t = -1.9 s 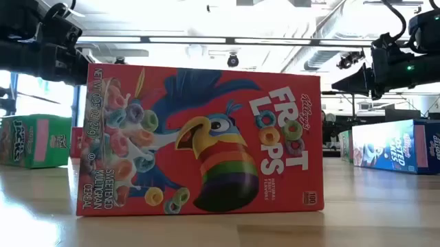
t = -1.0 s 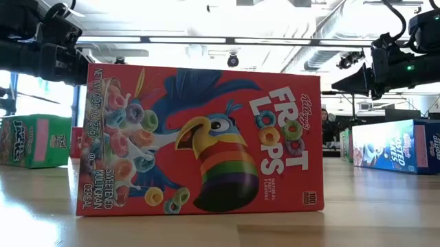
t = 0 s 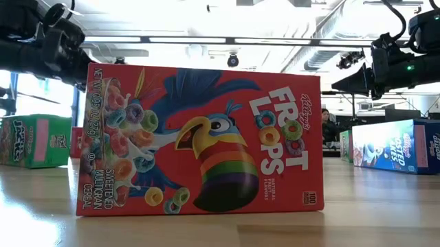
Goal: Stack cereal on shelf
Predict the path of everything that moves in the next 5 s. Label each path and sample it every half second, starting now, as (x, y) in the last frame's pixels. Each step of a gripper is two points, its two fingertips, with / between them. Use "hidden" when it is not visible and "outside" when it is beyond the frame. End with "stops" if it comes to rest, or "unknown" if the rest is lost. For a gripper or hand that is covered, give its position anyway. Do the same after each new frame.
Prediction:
robot's left gripper: (122, 76)/(122, 76) (123, 77)/(123, 77) (123, 81)/(123, 81) (125, 81)/(125, 80) (126, 88)/(127, 84) (130, 76)/(130, 70) (130, 66)/(131, 60) (130, 40)/(129, 32) outside (206, 38)/(206, 36) (221, 93)/(219, 89)

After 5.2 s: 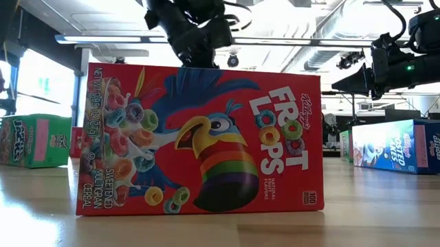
red Froot Loops cereal box: hidden hidden hidden (232, 79) (242, 69) (229, 81) (224, 92) hidden hidden hidden hidden
robot's left gripper: (225, 100)/(222, 96) (216, 125)/(212, 128) (210, 146)/(204, 148) (228, 117)/(227, 117) (243, 64)/(244, 59) (232, 95)/(235, 93) (227, 103)/(232, 101) (229, 105)/(233, 104) (215, 103)/(217, 102) (210, 118)/(212, 119) (214, 107)/(219, 106)

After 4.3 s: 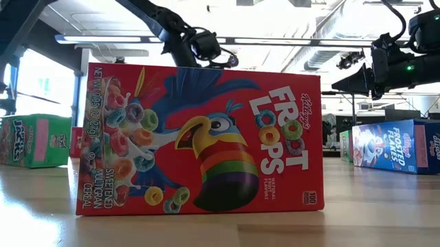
red Froot Loops cereal box: hidden hidden hidden hidden hidden hidden hidden hidden (240, 71) (234, 63) (228, 56)
robot's left gripper: (209, 119)/(212, 120) (209, 115)/(212, 114) (221, 107)/(226, 106) (228, 114)/(233, 113) (225, 112)/(230, 113) (226, 120)/(231, 120) (237, 99)/(240, 98) (240, 84)/(241, 82) (239, 60)/(240, 58) (238, 44)/(238, 42) (224, 48)/(224, 46)
robot's right gripper: (331, 87)/(331, 87) (331, 87)/(331, 87) (331, 87)/(331, 87) (331, 87)/(331, 87) (331, 87)/(331, 87) (331, 87)/(331, 87) (331, 87)/(331, 87) (331, 87)/(331, 87) (331, 87)/(331, 87) (332, 89)/(332, 89) (334, 40)/(334, 40)

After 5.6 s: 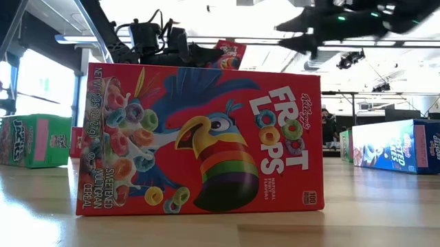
red Froot Loops cereal box: (225, 61) (225, 61) (224, 59) (216, 53) (234, 60) hidden hidden hidden hidden hidden hidden
robot's left gripper: (223, 55)/(223, 53) (223, 56)/(223, 53) (222, 51)/(221, 48) (214, 47)/(212, 41) (191, 40)/(187, 34) (182, 36)/(178, 31) (183, 36)/(179, 31) (183, 41)/(181, 37) (204, 51)/(204, 51) (224, 97)/(224, 97) (232, 110)/(232, 110)
robot's right gripper: (271, 28)/(273, 42) (234, 38)/(238, 49) (226, 57)/(230, 66) (224, 54)/(226, 59) (243, 63)/(244, 65) (261, 104)/(261, 103) (258, 117)/(258, 115) (258, 116)/(257, 112) (258, 80)/(259, 80) (271, 96)/(271, 96) (268, 109)/(268, 109)

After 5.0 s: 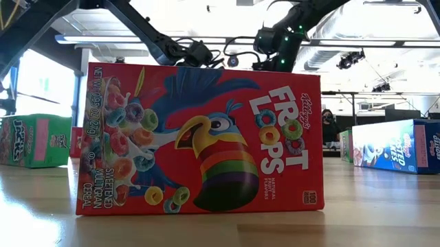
robot's left gripper: (232, 110)/(232, 110) (232, 112)/(232, 112) (237, 112)/(237, 113) (240, 112)/(240, 112) (239, 114)/(239, 114) (242, 110)/(242, 110) (242, 107)/(242, 107) (210, 77)/(210, 77) (195, 57)/(195, 57) (189, 59)/(189, 59) (190, 59)/(190, 59)
robot's right gripper: (268, 109)/(268, 109) (267, 114)/(267, 114) (263, 117)/(263, 117) (261, 117)/(261, 117) (265, 117)/(265, 117) (271, 107)/(271, 107) (254, 86)/(254, 86) (241, 100)/(241, 100) (247, 103)/(247, 103) (255, 95)/(255, 95) (252, 107)/(252, 107)

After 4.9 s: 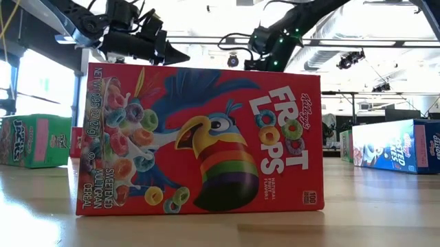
robot's left gripper: (190, 58)/(190, 58) (186, 54)/(186, 54) (182, 39)/(182, 39) (180, 43)/(180, 43) (181, 38)/(181, 38) (181, 37)/(181, 37) (181, 38)/(181, 38) (181, 41)/(181, 41) (181, 45)/(181, 45) (181, 48)/(181, 48) (173, 65)/(173, 65)
robot's right gripper: (254, 108)/(254, 108) (249, 88)/(249, 88) (245, 70)/(245, 70) (246, 89)/(249, 102) (225, 117)/(235, 127) (224, 112)/(232, 121) (216, 104)/(221, 122) (266, 136)/(265, 148) (259, 149)/(257, 152) (236, 131)/(236, 133) (228, 121)/(224, 130)

